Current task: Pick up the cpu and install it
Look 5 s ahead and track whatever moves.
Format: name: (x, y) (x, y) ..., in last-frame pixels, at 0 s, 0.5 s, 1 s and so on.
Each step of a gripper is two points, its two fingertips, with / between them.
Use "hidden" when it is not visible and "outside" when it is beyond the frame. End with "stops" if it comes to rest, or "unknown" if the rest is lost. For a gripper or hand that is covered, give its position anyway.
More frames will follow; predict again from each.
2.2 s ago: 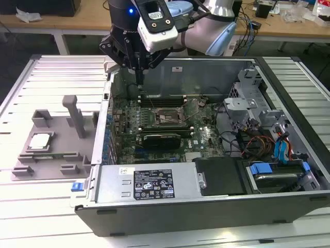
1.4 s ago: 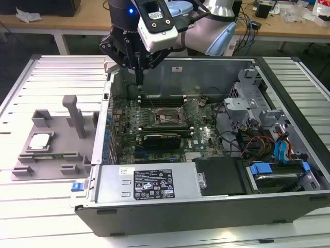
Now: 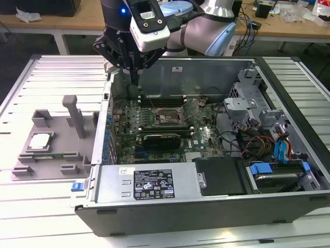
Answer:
gripper: (136, 85)/(136, 85) (134, 85)/(134, 85) (133, 85)/(133, 85) (131, 85)/(131, 85) (129, 85)/(129, 85) (124, 85)/(124, 85) (120, 85)/(119, 85) (113, 85)/(113, 85) (107, 85)/(107, 85) (101, 85)/(101, 85) (95, 86)/(95, 86)

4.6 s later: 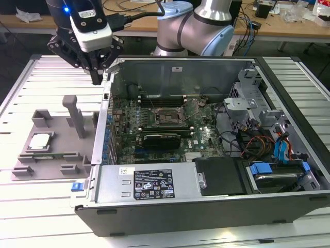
gripper: (100, 86)/(99, 86) (94, 86)/(93, 86) (87, 86)/(86, 86) (78, 86)/(78, 86) (71, 86)/(71, 86) (64, 86)/(64, 86) (56, 87)/(56, 87) (50, 89)/(49, 89) (45, 92)/(44, 92) (43, 93)/(42, 93) (41, 95)/(40, 95)

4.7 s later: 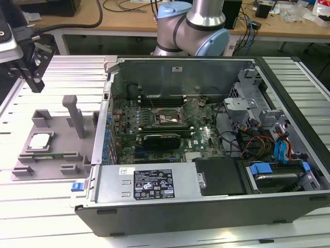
gripper: (42, 94)/(42, 94) (40, 96)/(39, 96) (38, 98)/(37, 98) (37, 101)/(36, 101) (39, 105)/(39, 105) (41, 109)/(41, 109) (42, 110)/(41, 110) (42, 110)/(41, 110) (42, 110)/(41, 110) (40, 110)/(39, 110) (39, 111)/(39, 111)

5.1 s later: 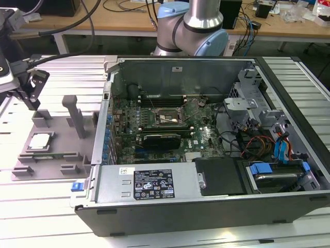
gripper: (39, 111)/(38, 111) (39, 111)/(38, 111) (39, 112)/(38, 112) (39, 113)/(39, 113) (39, 115)/(39, 115) (34, 118)/(33, 118) (34, 121)/(33, 121) (33, 124)/(33, 124) (35, 128)/(35, 128) (36, 131)/(36, 131) (37, 134)/(37, 134)

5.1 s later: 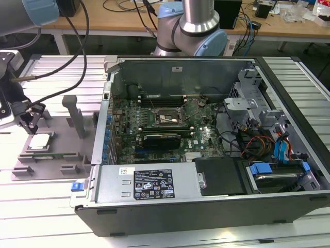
gripper: (37, 134)/(37, 134) (43, 134)/(31, 133) (47, 134)/(27, 134) (49, 138)/(30, 137) (50, 140)/(32, 140) (51, 141)/(32, 141) (51, 143)/(33, 143) (52, 143)/(33, 143) stops

